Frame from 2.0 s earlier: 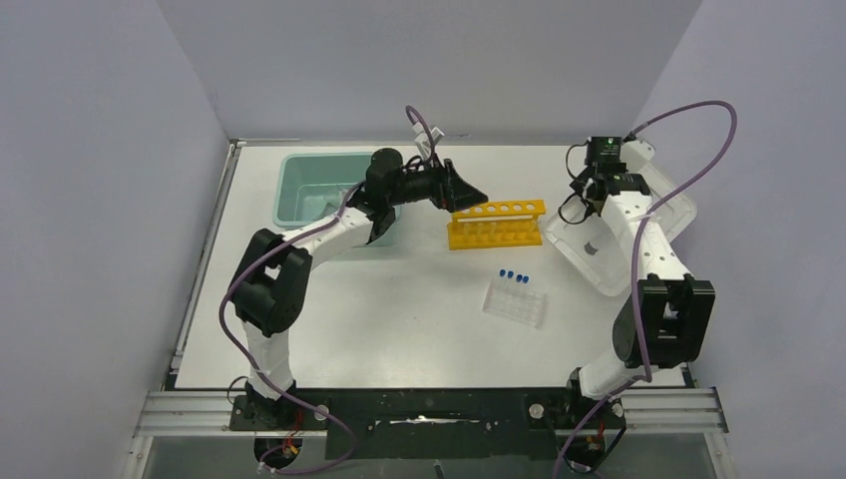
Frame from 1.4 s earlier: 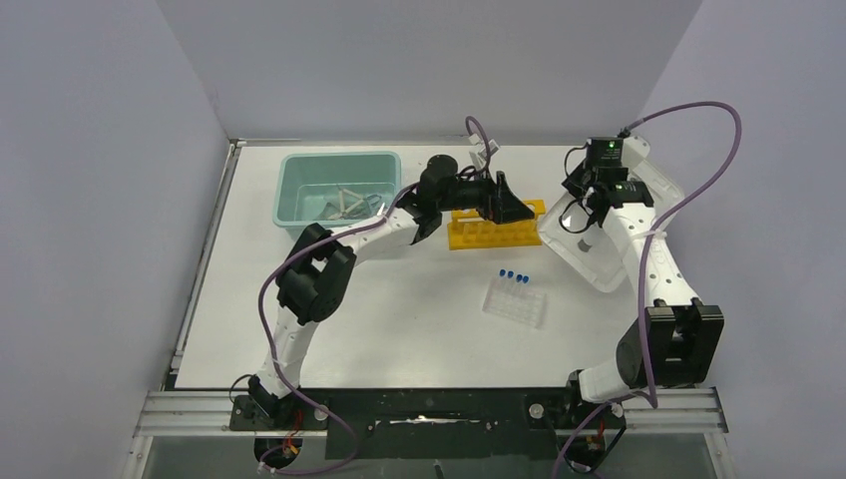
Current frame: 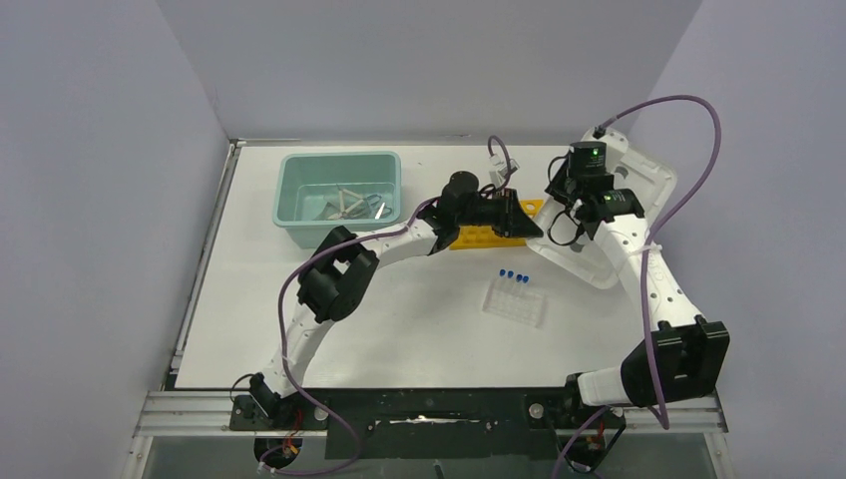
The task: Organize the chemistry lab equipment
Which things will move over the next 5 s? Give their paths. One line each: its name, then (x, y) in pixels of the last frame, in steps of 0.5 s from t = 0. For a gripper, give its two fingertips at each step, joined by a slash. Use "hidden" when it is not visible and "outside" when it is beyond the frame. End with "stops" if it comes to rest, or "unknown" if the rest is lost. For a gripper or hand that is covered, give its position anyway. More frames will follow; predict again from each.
white plastic lid: (603, 212) (608, 206) (578, 141) (507, 87) (433, 114) (432, 111) (445, 142) (449, 148) stops
robot's left gripper: (542, 232)/(542, 232) (542, 225)/(543, 226) (512, 175)/(513, 176) (441, 141)/(444, 143) (376, 157)/(379, 159) (382, 161)/(385, 163) (397, 179)/(398, 181) (404, 185)/(405, 186) (409, 189)/(410, 191) stops
robot's right gripper: (557, 185)/(566, 190) (558, 167)/(585, 181) (568, 144)/(603, 161) (580, 138)/(613, 158) (554, 142)/(571, 162) (547, 133)/(559, 153) (532, 138)/(546, 156) (508, 149)/(521, 164) (503, 151)/(513, 163) (503, 152)/(508, 157) (501, 152)/(502, 155)

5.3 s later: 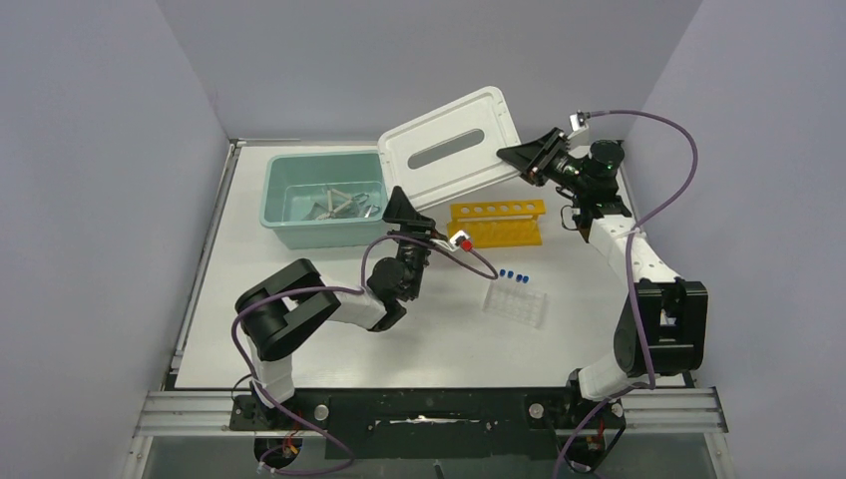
white plastic lid: (449, 150) (452, 143) (462, 130) (472, 117) (421, 127) (387, 139) (373, 154) (372, 154) (390, 147) (417, 130) (425, 118)
robot's left gripper: (398, 186)/(407, 197) (385, 192)/(401, 204) (379, 198)/(396, 210) (364, 182)/(395, 193) (308, 148)/(336, 149) (291, 149)/(303, 145) (283, 153)/(292, 146) (263, 152)/(279, 141) (232, 172)/(247, 157) (248, 203)/(272, 194) (260, 205)/(267, 202)
robot's right gripper: (499, 153)/(500, 156) (504, 133)/(505, 136) (520, 123)/(521, 125) (530, 113)/(530, 115) (469, 126)/(470, 128) (434, 142)/(434, 144) (424, 153)/(424, 156) (411, 148)/(411, 151) (446, 131)/(448, 133) (467, 129)/(468, 130) (479, 119)/(480, 120)

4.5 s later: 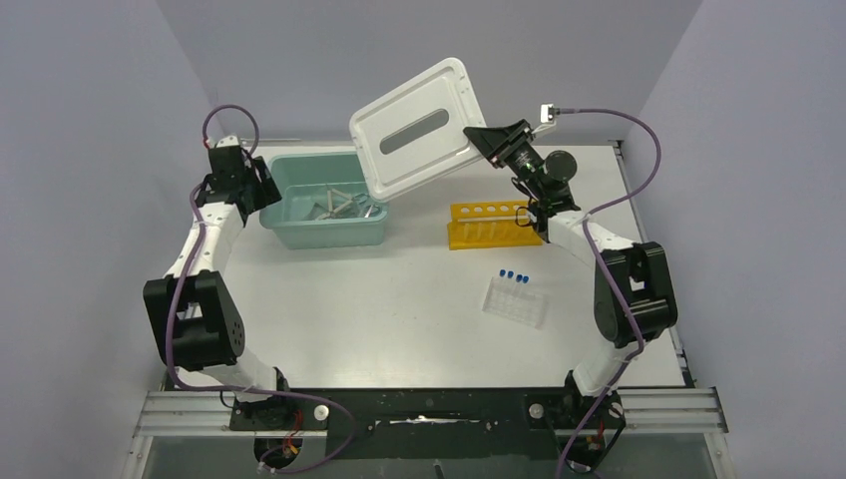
white plastic lid: (418, 130) (425, 117) (427, 122) (428, 127) (422, 130) (422, 154) (411, 168) (395, 186) (384, 199) stops
teal plastic bin with lab tools: (325, 200) (325, 200) (338, 198) (354, 205) (372, 218) stops
robot's left gripper: (247, 205)/(271, 195) (261, 205)/(267, 203) (280, 203)/(284, 202) (293, 214)/(297, 213) (309, 225)/(313, 224) (293, 209)/(320, 202) (294, 194)/(321, 185) (291, 189)/(317, 179) (311, 191)/(338, 183) (318, 195)/(344, 187) (330, 201)/(355, 193)
robot's right gripper: (467, 129)/(469, 130) (479, 120)/(480, 121) (481, 126)/(481, 127) (481, 129)/(481, 130) (475, 133)/(476, 134) (472, 157)/(472, 159) (464, 171)/(464, 174) (449, 183)/(448, 186) (431, 193)/(431, 196) (427, 193)/(428, 199) (424, 192)/(429, 204)

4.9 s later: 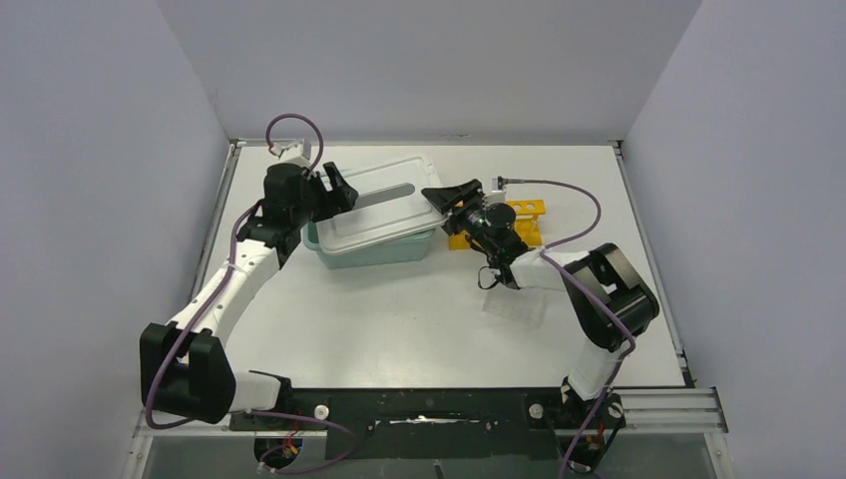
robot's left gripper: (329, 200)/(355, 193) (336, 203)/(362, 196) (340, 204)/(366, 198) (343, 203)/(368, 197) (343, 203)/(368, 197) (336, 194)/(362, 188) (288, 195)/(315, 183) (283, 207)/(310, 194) (286, 208)/(312, 196) (300, 203)/(306, 200) (343, 232)/(343, 232)
robot's right gripper: (424, 192)/(428, 204) (417, 193)/(430, 207) (420, 207)/(438, 219) (425, 221)/(444, 232) (436, 233)/(457, 242) (463, 233)/(463, 233) (465, 224)/(465, 224) (455, 227)/(455, 227) (446, 222)/(446, 222) (456, 205)/(456, 205) (427, 193)/(443, 191)

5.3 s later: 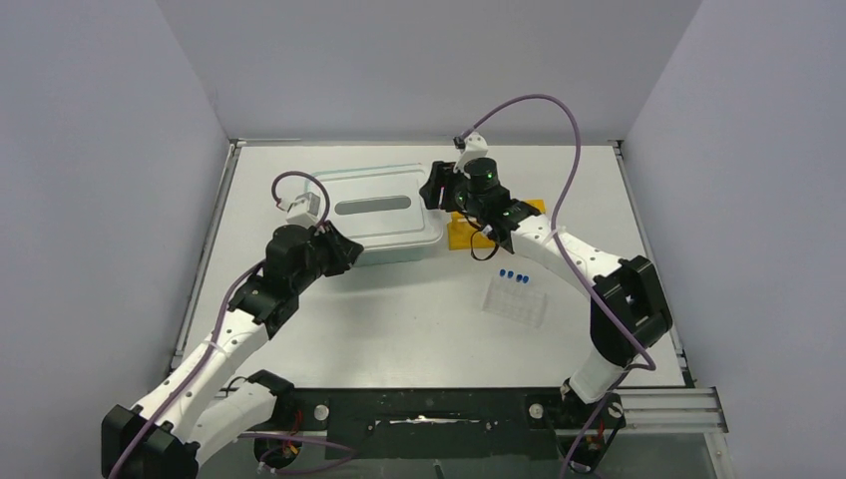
robot's left gripper: (358, 246)/(360, 246) (355, 247)/(358, 246) (346, 245)/(350, 244) (341, 242)/(347, 241) (339, 225)/(350, 223) (342, 214)/(353, 210) (338, 208)/(347, 204) (336, 208)/(345, 203) (338, 208)/(347, 203) (337, 208)/(349, 201) (332, 208)/(353, 196)
robot's right gripper: (424, 191)/(443, 189) (420, 192)/(438, 191) (413, 193)/(429, 191) (419, 184)/(436, 183) (422, 182)/(435, 181) (418, 185)/(427, 184) (414, 178)/(429, 177) (402, 170)/(402, 170) (404, 190)/(405, 190) (402, 174)/(405, 173) (400, 174)/(415, 171)

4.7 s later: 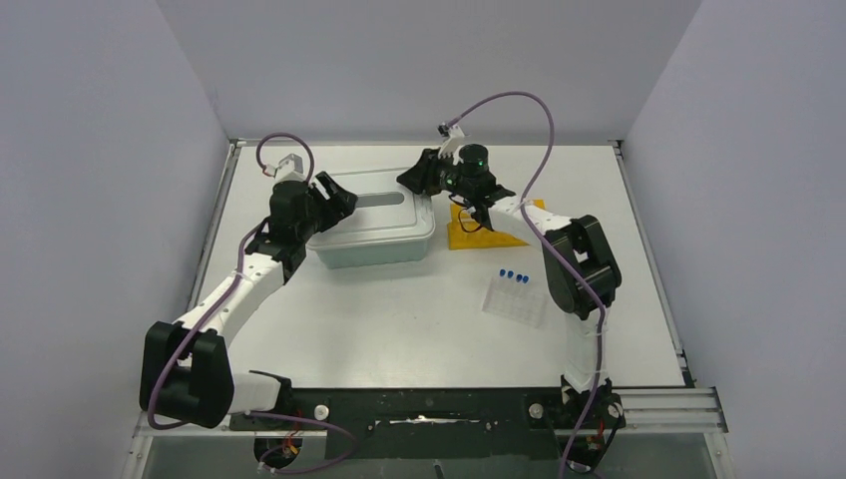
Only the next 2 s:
robot's left gripper: (334, 208)/(354, 197) (328, 207)/(350, 194) (317, 200)/(342, 187) (332, 199)/(357, 188) (332, 200)/(358, 189)
robot's right gripper: (401, 178)/(407, 177) (407, 163)/(431, 155) (499, 173)/(513, 173) (548, 202)/(571, 209) (551, 206)/(575, 214)

